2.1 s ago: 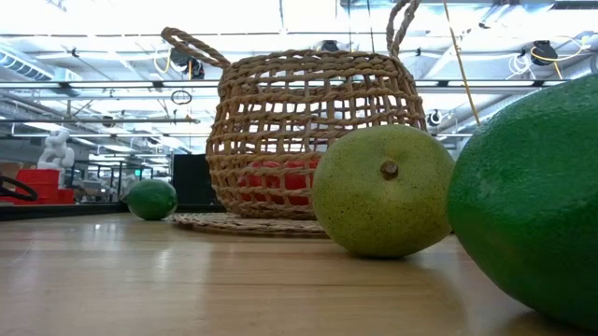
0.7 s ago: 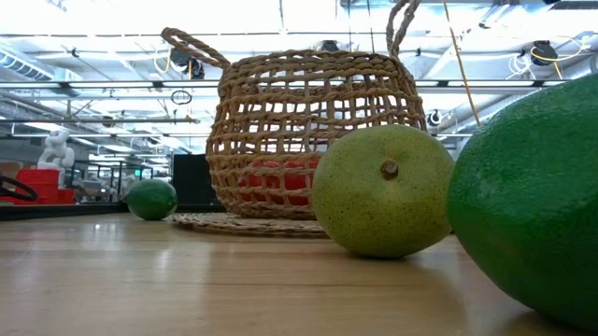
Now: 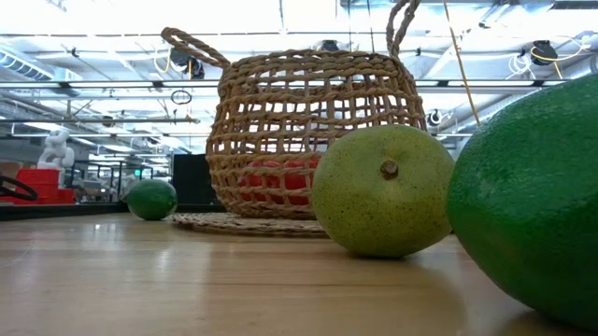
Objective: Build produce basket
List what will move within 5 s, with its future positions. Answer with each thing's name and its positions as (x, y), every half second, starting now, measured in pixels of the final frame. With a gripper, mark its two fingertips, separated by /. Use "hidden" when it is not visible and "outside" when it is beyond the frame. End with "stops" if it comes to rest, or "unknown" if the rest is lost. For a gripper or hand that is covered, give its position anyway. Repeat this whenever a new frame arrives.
green pear: hidden (305, 1) (306, 41) (311, 91) hidden hidden hidden hidden hidden hidden hidden
right gripper: outside (329, 5)/(323, 2) (334, 49)/(327, 44) (344, 95)/(334, 91) (348, 105)/(351, 103) (334, 69)/(330, 61) outside outside outside (430, 63)/(448, 34) (409, 110)/(426, 65)

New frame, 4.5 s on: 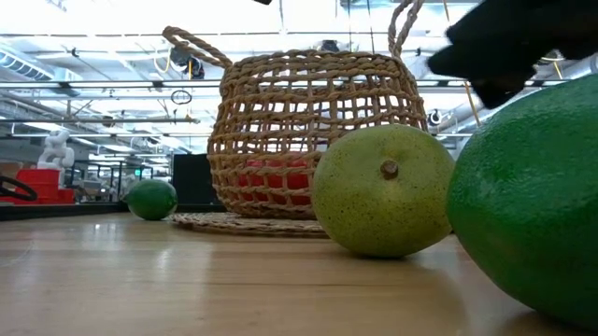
speckled green pear: (385, 191) (387, 191) (388, 190) (392, 190) (395, 190) stops
left gripper: (267, 3)/(270, 0) (263, 4)/(266, 1) (260, 6)/(264, 2) (264, 11)/(270, 5) (269, 15)/(275, 8) (281, 39)/(287, 19) (289, 58)/(295, 33) (303, 74)/(305, 39) (316, 159)/(321, 148) (323, 191)/(328, 181) (330, 223)/(335, 214)
right gripper: (430, 63)/(448, 34) (409, 110)/(426, 65) (397, 142)/(411, 88) (422, 117)/(425, 76) (448, 93)/(439, 64) (431, 137)/(427, 85) (453, 158)/(443, 100) (493, 137)/(472, 80) (528, 126)/(496, 55) stops

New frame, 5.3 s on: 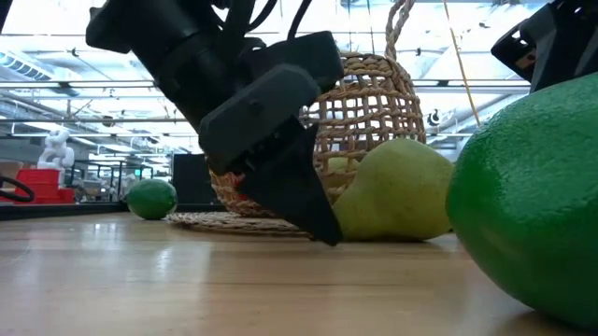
speckled green pear: (396, 192) (410, 192) (404, 141) (389, 73) hidden hidden hidden hidden hidden hidden hidden
left gripper: (335, 243)/(339, 234) (341, 242)/(349, 234) (331, 190)/(339, 183) (314, 121)/(320, 116) outside outside outside outside outside outside outside
right gripper: (526, 126)/(492, 51) (526, 126)/(492, 51) (538, 103)/(498, 46) (551, 69)/(507, 35) (533, 54)/(506, 22) (525, 47)/(497, 26) (523, 33)/(496, 13) (517, 23)/(499, 2) (517, 22)/(500, 2) (503, 16)/(493, 1) (488, 19)/(462, 4)

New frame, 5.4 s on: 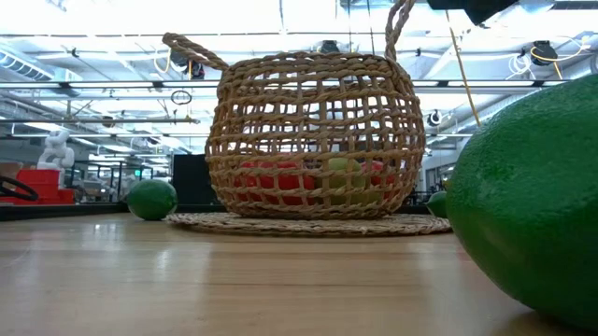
green pear: (347, 183) (347, 183) (347, 183) (347, 183) (347, 183) (347, 183) (347, 183) (347, 183) (341, 183) (333, 184) (333, 184)
speckled green pear: hidden hidden hidden hidden hidden hidden hidden (331, 24) (322, 102) (318, 175) (318, 175)
left gripper: outside outside outside outside outside outside outside (293, 39)/(299, 34) (280, 55)/(289, 47) (278, 46)/(288, 35) outside
right gripper: (477, 23)/(432, 7) (466, 17)/(457, 1) outside outside outside outside outside outside outside outside outside

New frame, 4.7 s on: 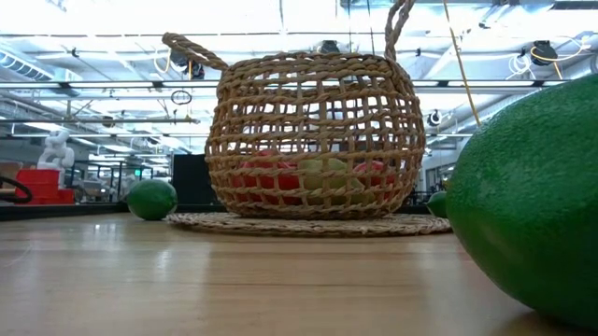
red bell pepper: hidden hidden hidden hidden hidden hidden hidden (460, 201) (447, 200) (426, 199) (426, 199)
right gripper: outside outside outside outside (484, 102)/(487, 68) (492, 164)/(479, 146) (514, 189)/(490, 168) (517, 168)/(489, 147) (536, 203)/(512, 190) (500, 135)/(462, 105) (551, 177)/(523, 154)

